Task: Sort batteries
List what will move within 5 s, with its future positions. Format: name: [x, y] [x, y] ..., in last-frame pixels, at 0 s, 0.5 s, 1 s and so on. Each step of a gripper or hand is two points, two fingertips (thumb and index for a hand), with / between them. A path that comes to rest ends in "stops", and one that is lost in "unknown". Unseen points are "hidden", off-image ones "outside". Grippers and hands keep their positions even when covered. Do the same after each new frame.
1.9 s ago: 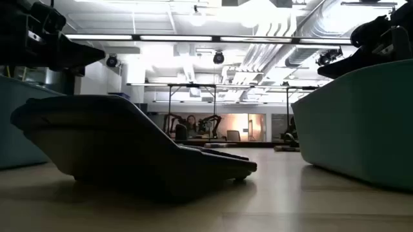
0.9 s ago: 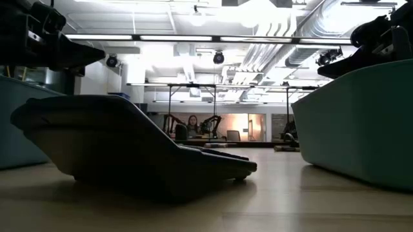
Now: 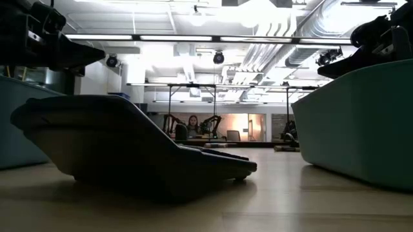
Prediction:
robot's left gripper: [105, 46]/[105, 46] [105, 46]/[105, 46] [105, 46]/[105, 46] [105, 46]/[105, 46] [105, 46]/[105, 46] [105, 46]/[105, 46] [105, 45]/[105, 45] [111, 27]/[111, 27] outside outside [159, 16]/[159, 14]
robot's right gripper: [317, 73]/[317, 73] [317, 73]/[317, 73] [317, 73]/[317, 73] [317, 73]/[317, 73] [314, 71]/[314, 71] outside [275, 72]/[275, 72] [309, 126]/[315, 126] [312, 153]/[316, 150] [324, 145]/[324, 145] [314, 47]/[315, 51]

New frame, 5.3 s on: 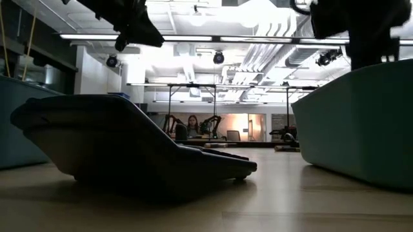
black and copper battery: [289, 150] [289, 150] [289, 150] [289, 150] [356, 57] hidden hidden hidden hidden hidden hidden
black and copper battery: [283, 148] [283, 148] [283, 148] [283, 148] [283, 148] [283, 148] [283, 148] [283, 148] [283, 148] [278, 116] hidden
robot's left gripper: [162, 36]/[164, 33] [155, 40]/[158, 34] [153, 42]/[156, 36] [152, 43]/[156, 37] stops
robot's right gripper: [353, 60]/[355, 75] [293, 101]/[301, 107] [293, 145]/[298, 144] [299, 155]/[300, 154] [317, 78]/[317, 78] [391, 76]/[389, 85] [287, 76]/[289, 82] [276, 133]/[279, 134] [285, 152]/[281, 149] [280, 119]/[280, 119] [319, 24]/[318, 28]

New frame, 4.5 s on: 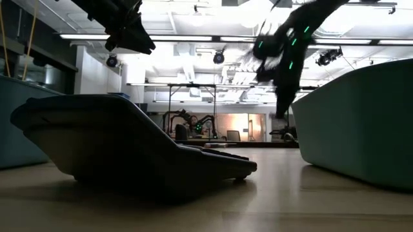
green plastic basket: [367, 125] [367, 125] [367, 125] [348, 127] [330, 130] [312, 132] stops
slim dark battery: hidden hidden hidden hidden hidden hidden hidden hidden [191, 111] [278, 47] hidden
robot's left gripper: [151, 44]/[155, 40] [151, 44]/[155, 40] [151, 44]/[155, 40] [151, 44]/[155, 40] [151, 44]/[155, 41] [163, 98]/[167, 98] [175, 129]/[179, 129] [171, 145]/[175, 145] [192, 103]/[192, 103] [284, 40]/[284, 40] [249, 69]/[256, 64]
robot's right gripper: [280, 119]/[280, 119] [319, 24]/[318, 28] [370, 84]/[360, 97] [297, 138]/[297, 138] [270, 121]/[270, 121] [234, 47]/[235, 48] [235, 25]/[236, 26] [233, 20]/[234, 21] [241, 16]/[242, 16] outside outside

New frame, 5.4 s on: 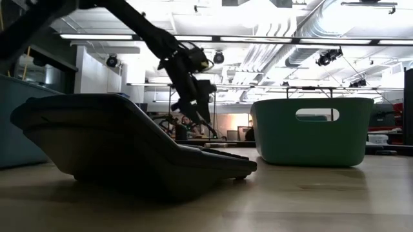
dark desk calculator: [126, 147] [126, 147] [127, 147] [130, 145] [132, 145] [129, 153] [130, 153] [135, 152] [135, 147] [134, 144] [129, 143]
dark cylindrical battery: [216, 146] [216, 146] [215, 146] [214, 146] hidden hidden [206, 146] [206, 146] hidden hidden hidden
hand on the left: outside outside outside outside [18, 61]/[16, 164] outside outside [4, 16]/[8, 106] [10, 26]/[4, 118] [19, 46]/[6, 142] [15, 84]/[5, 187]
robot's left gripper: [202, 116]/[210, 113] [205, 133]/[214, 132] [213, 133]/[220, 131] [206, 131]/[210, 131] [210, 136]/[211, 135] [202, 138]/[202, 138] [204, 129]/[205, 129] [200, 132]/[201, 132] [206, 136]/[206, 136] [206, 137]/[206, 136] [208, 139]/[209, 137]

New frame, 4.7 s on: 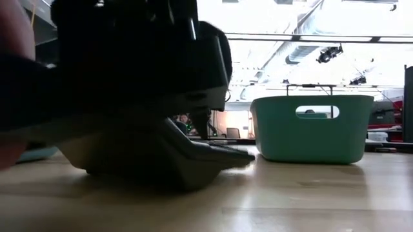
dark desk calculator: [134, 144] [126, 142] [124, 144] stops
dark cylindrical battery: hidden hidden hidden hidden hidden hidden hidden hidden [230, 111] [273, 87] hidden
hand on the left: [23, 55]/[10, 153] [10, 103]/[1, 209] outside outside outside outside outside outside outside outside outside
robot's left gripper: [206, 137]/[207, 136] [209, 139]/[209, 137] [207, 139]/[207, 138] [211, 118]/[211, 118] [195, 106]/[195, 106] [208, 113]/[208, 113] [204, 129]/[205, 129] [208, 136]/[209, 138] [219, 129]/[219, 129] [283, 68]/[283, 67] [231, 70]/[237, 64]
robot's right gripper: outside outside outside outside outside outside outside outside outside outside [257, 10]/[258, 11]

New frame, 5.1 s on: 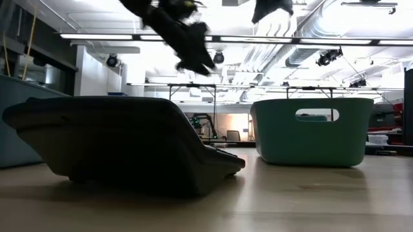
robot's left gripper: [212, 66]/[217, 60] [154, 32]/[158, 20] [143, 35]/[148, 22] [144, 33]/[148, 19] [144, 32]/[149, 19] [144, 31]/[149, 18] [144, 32]/[149, 19] [144, 32]/[149, 19] [144, 32]/[149, 19] [144, 32]/[149, 18] [156, 54]/[161, 40]
robot's right gripper: [251, 24]/[252, 24] [226, 114]/[226, 114] [223, 140]/[223, 140] [227, 144]/[227, 144] [226, 133]/[226, 133] [256, 126]/[256, 126] [273, 130]/[273, 130] [288, 140]/[295, 140] [284, 146]/[296, 146] [286, 133]/[288, 133] [282, 78]/[283, 79]

